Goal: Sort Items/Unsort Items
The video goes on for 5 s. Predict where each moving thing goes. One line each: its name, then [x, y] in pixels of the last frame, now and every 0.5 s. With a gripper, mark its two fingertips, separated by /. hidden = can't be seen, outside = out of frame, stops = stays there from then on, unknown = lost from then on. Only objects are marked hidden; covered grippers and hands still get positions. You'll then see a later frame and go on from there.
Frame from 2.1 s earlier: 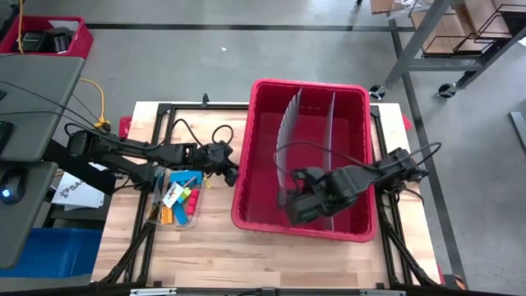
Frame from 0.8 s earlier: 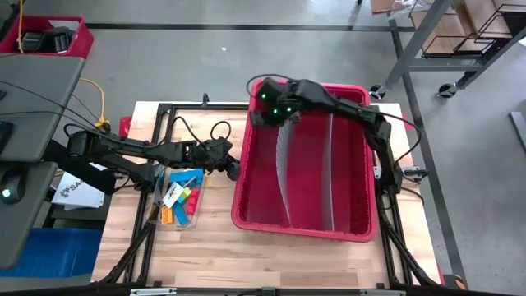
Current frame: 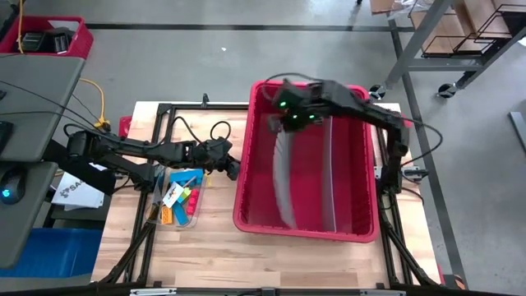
flexible translucent divider: [285, 158] [286, 158] [289, 158] [298, 159] [299, 159] [299, 159] [299, 159] [299, 159] [299, 159] [296, 165] [295, 166]
robot's left gripper: [243, 164]/[243, 164] [243, 162]/[243, 162] [243, 161]/[243, 161] [243, 161]/[243, 161] [243, 161]/[243, 161] [240, 178]/[240, 178] [227, 207]/[227, 207] [236, 206]/[236, 206] [243, 218]/[243, 218] [247, 225]/[247, 225] [248, 223]/[248, 223]
robot's right gripper: [283, 128]/[283, 128] [256, 156]/[256, 156] [285, 169]/[285, 169] [285, 172]/[285, 172] [298, 163]/[298, 163] [313, 208]/[313, 208] [308, 226]/[308, 226] [309, 225]/[309, 225] [307, 230]/[307, 230] [302, 232]/[302, 232] [286, 230]/[286, 230]

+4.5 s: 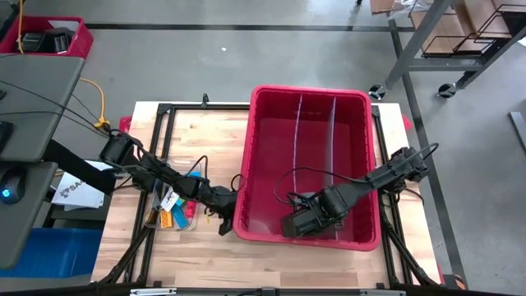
robot's left gripper: [247, 225]/[247, 225] [248, 223]/[248, 223] [248, 222]/[248, 222] [249, 220]/[249, 220] [249, 220]/[249, 220] [249, 218]/[249, 218] [247, 209]/[247, 209] [229, 226]/[229, 226] [231, 177]/[231, 177] [268, 117]/[268, 117] [292, 126]/[292, 126]
robot's right gripper: [302, 232]/[302, 232] [286, 230]/[286, 230] [313, 224]/[313, 224] [273, 187]/[273, 187] [286, 172]/[286, 172] [283, 158]/[283, 158] [287, 170]/[287, 170] [302, 217]/[302, 217] [311, 225]/[311, 225] [307, 225]/[307, 225] [304, 219]/[304, 219]

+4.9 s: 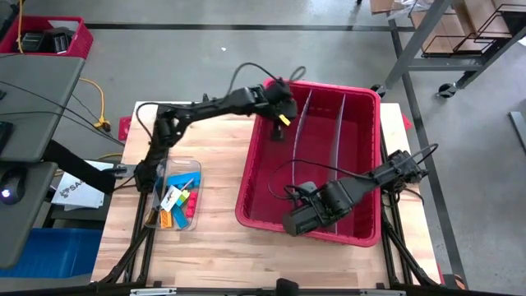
large red plastic bin: [314, 162] [314, 164] [314, 166] [314, 169] [309, 170] [304, 172] stops
flexible translucent divider: [298, 159] [296, 161] [295, 163] [294, 164] [298, 166] [301, 168] stops
flexible translucent divider: [334, 164] [335, 166] [335, 168] [335, 170] [332, 173] [328, 176] stops
robot's left gripper: [292, 122]/[292, 122] [294, 139]/[294, 139] [295, 147]/[295, 147] [297, 153]/[297, 153] [304, 149]/[304, 149] [305, 148]/[305, 148] [299, 139]/[299, 139] [266, 120]/[266, 120] [224, 147]/[224, 147] [226, 174]/[226, 174] [228, 183]/[228, 183]
robot's right gripper: [304, 221]/[304, 221] [306, 216]/[306, 216] [301, 219]/[301, 219] [292, 228]/[292, 228] [282, 230]/[282, 230] [271, 227]/[271, 227] [270, 224]/[270, 224] stops

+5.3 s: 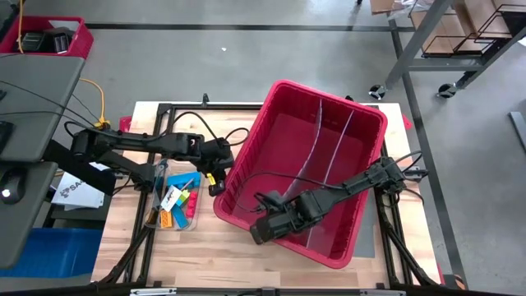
flexible translucent divider: [302, 169] [302, 169] [305, 169] [307, 169] [307, 169] [307, 169] [307, 169] [307, 169] [307, 169] [297, 169] [287, 167]
robot's right gripper: [265, 225]/[265, 225] [262, 227]/[262, 227] [261, 230]/[261, 230] [292, 206]/[292, 206] [323, 165]/[323, 165] [318, 157]/[318, 157] [317, 152]/[317, 152] [318, 153]/[318, 153] [314, 159]/[314, 159] [298, 159]/[298, 159] [307, 166]/[307, 166]

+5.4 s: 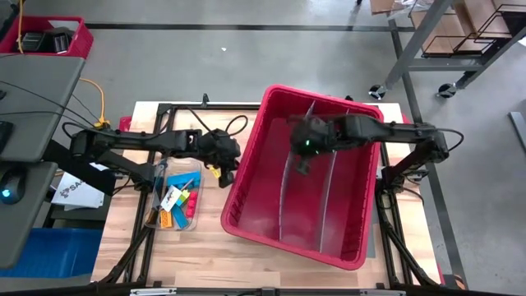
robot's left gripper: [243, 168]/[243, 168] [243, 169]/[243, 169] [244, 169]/[244, 169] [246, 166]/[246, 166] [235, 155]/[235, 155] [263, 145]/[263, 145] [283, 148]/[283, 148] [285, 170]/[285, 170] [278, 190]/[278, 190] [284, 199]/[284, 199] [284, 205]/[284, 205]
robot's right gripper: [292, 149]/[292, 149] [277, 155]/[277, 155] [293, 161]/[293, 161] [294, 152]/[294, 152] [306, 175]/[306, 175] [307, 179]/[307, 179] [316, 203]/[316, 203] [296, 230]/[296, 230] [300, 236]/[300, 236] [293, 234]/[293, 234] [293, 239]/[293, 239]

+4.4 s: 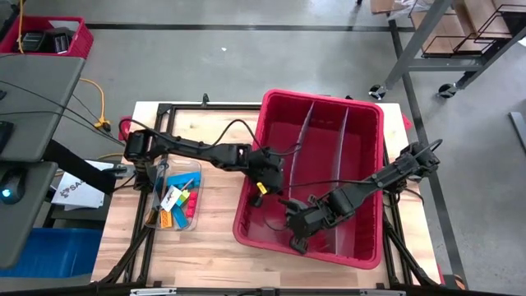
large red plastic bin: [314, 179] [312, 180] [312, 181] [314, 182] [316, 183] [318, 183] [308, 181] [302, 180] [305, 186] [309, 193] [312, 201]
flexible translucent divider: [295, 173] [294, 175] [294, 175] [297, 177] [298, 178] [302, 178] [289, 173] [282, 170] [285, 176] [291, 185] [295, 193]
flexible translucent divider: [335, 182] [334, 183] [334, 183] [336, 184] [339, 185] [341, 185] [329, 185] [323, 184] [326, 191] [331, 200] [335, 208]
robot's left gripper: [283, 196]/[283, 196] [284, 202]/[284, 202] [291, 206]/[291, 206] [294, 211]/[294, 211] [293, 215]/[293, 215] [300, 216]/[300, 216] [280, 201]/[280, 201] [277, 160]/[277, 160] [291, 148]/[291, 148] [301, 166]/[301, 166] [300, 189]/[300, 189]
robot's right gripper: [293, 232]/[293, 232] [291, 238]/[291, 238] [293, 239]/[293, 239] [293, 239]/[293, 239] [308, 230]/[308, 230] [313, 196]/[313, 196] [317, 182]/[317, 182] [316, 182]/[316, 182] [310, 183]/[310, 183] [309, 184]/[309, 184] [316, 196]/[316, 196]

